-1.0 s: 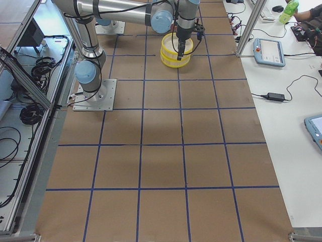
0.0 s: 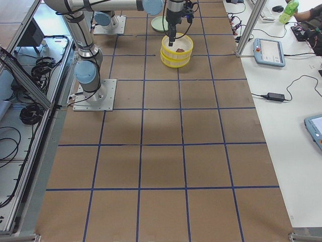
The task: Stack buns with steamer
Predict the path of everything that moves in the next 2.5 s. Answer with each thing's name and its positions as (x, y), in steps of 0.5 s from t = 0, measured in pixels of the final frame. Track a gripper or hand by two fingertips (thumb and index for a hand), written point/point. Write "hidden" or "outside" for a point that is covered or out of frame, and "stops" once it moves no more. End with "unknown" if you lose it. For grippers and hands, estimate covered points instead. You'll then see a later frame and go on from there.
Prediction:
robot gripper: (171, 46)/(171, 42) (171, 44)/(172, 41) (173, 40)/(173, 36) (175, 35)/(175, 32) (176, 31)/(176, 28) (177, 32)/(177, 28)
person's hand: (295, 14)/(294, 18) (295, 14)/(294, 18) (296, 12)/(294, 16) (296, 10)/(294, 14) (292, 9)/(290, 12) (275, 8)/(269, 9)

